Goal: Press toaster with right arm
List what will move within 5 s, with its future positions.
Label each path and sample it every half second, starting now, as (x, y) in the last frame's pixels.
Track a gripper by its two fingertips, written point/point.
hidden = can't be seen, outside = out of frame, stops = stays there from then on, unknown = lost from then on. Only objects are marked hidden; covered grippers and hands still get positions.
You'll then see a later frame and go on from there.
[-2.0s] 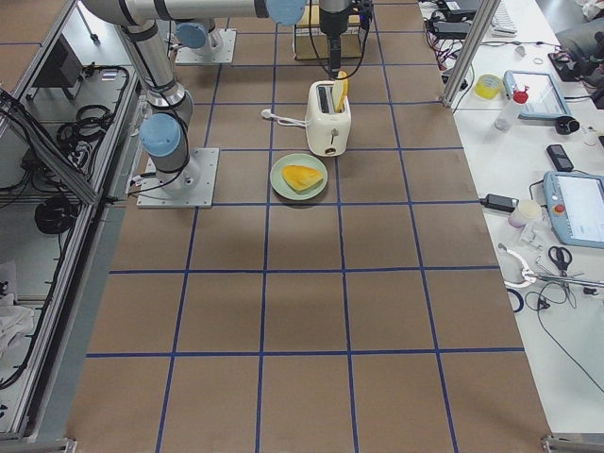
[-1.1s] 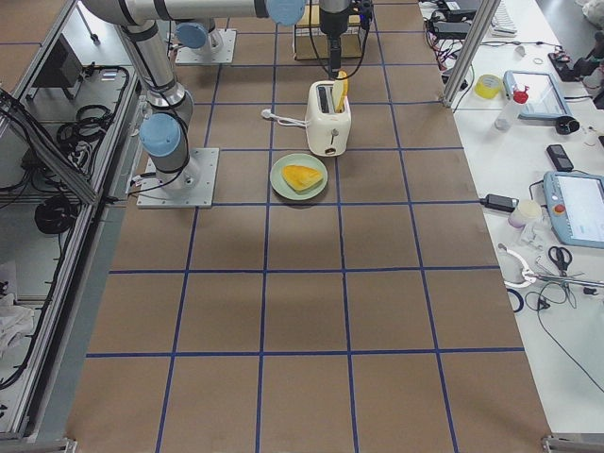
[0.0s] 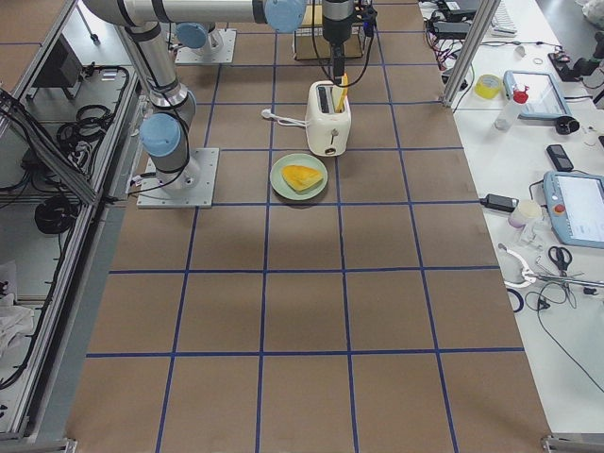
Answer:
black robot gripper: (337, 84)/(337, 81) (338, 101)/(338, 98) (339, 118)/(339, 115) (340, 134)/(340, 131) (341, 140)/(341, 137) (343, 141)/(343, 138) (343, 141)/(343, 139) (339, 141)/(339, 138) (335, 141)/(335, 138) stops

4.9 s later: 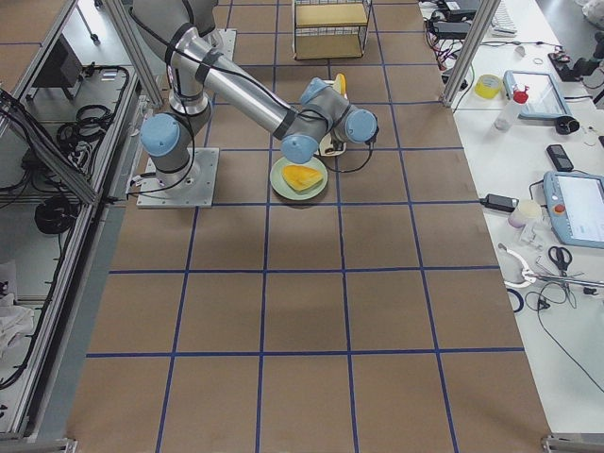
slice of bread: (339, 93) (336, 96) (333, 99) (330, 101) (329, 102) hidden hidden hidden (331, 93) stops
black robot gripper: (334, 143)/(334, 140) (334, 145)/(334, 142) (333, 148)/(333, 145) (332, 150)/(332, 147) (332, 151)/(332, 148) (333, 148)/(333, 145) (334, 139)/(334, 137) (332, 127)/(332, 124) (331, 115)/(331, 112) (331, 110)/(331, 107) (332, 103)/(332, 100)

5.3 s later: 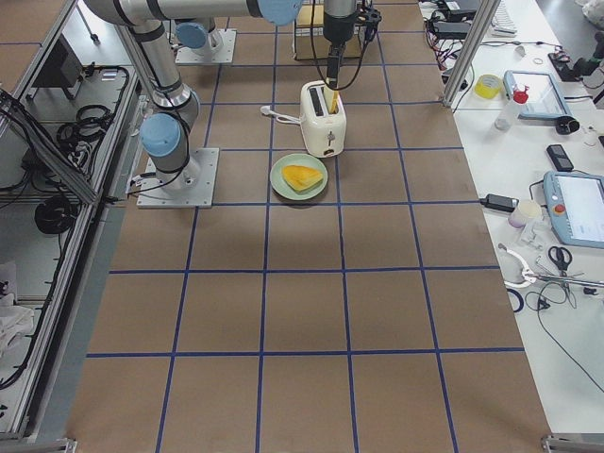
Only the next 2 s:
black robot gripper: (331, 89)/(331, 86) (336, 79)/(336, 76) (337, 75)/(337, 72) stops

